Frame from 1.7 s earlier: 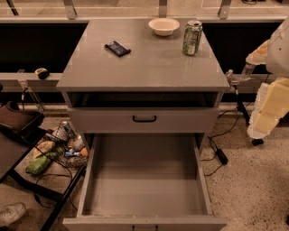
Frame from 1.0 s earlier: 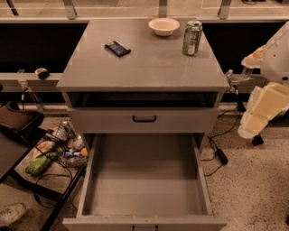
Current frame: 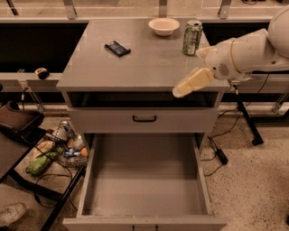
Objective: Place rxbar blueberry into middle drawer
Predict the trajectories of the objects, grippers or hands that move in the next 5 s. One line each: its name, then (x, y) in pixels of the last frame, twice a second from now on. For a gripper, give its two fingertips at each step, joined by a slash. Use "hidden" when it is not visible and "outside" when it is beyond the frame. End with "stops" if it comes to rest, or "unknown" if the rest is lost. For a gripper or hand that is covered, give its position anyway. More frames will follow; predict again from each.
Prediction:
robot gripper: (176, 93)/(197, 53) (161, 83)/(185, 48) (145, 72)/(172, 43) (129, 63)/(158, 39) (116, 57)/(142, 36) (109, 54)/(134, 35) (106, 55)/(129, 37) (106, 56)/(125, 40) (109, 53)/(120, 44) (110, 52)/(118, 44) (111, 51)/(117, 45)

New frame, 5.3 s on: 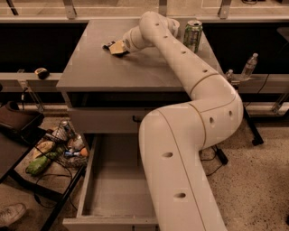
dark blue snack bar: (116, 49) (118, 44) (124, 30) (135, 22) (152, 36) (168, 67) (175, 108) (165, 142) (155, 159) (149, 167) (148, 169)
robot gripper: (111, 51)/(116, 45) (113, 47)/(118, 40) (119, 33)/(124, 27) (130, 26)/(135, 18) (147, 40)/(153, 32) (163, 72)/(168, 63) (170, 113)/(174, 103) (161, 146)/(165, 137) (151, 163)/(155, 156) (145, 170)/(148, 164) (144, 171)/(147, 166)

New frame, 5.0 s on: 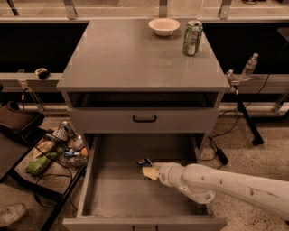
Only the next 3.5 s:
dark blue snack bar: (148, 169) (148, 169) (149, 171) (150, 177) stops
robot gripper: (144, 171)/(147, 166) (145, 171)/(148, 166) (144, 171)/(149, 165) (137, 174)/(158, 162) (134, 176)/(160, 161) (136, 180)/(165, 163) (140, 180)/(170, 162) (140, 180)/(170, 162)

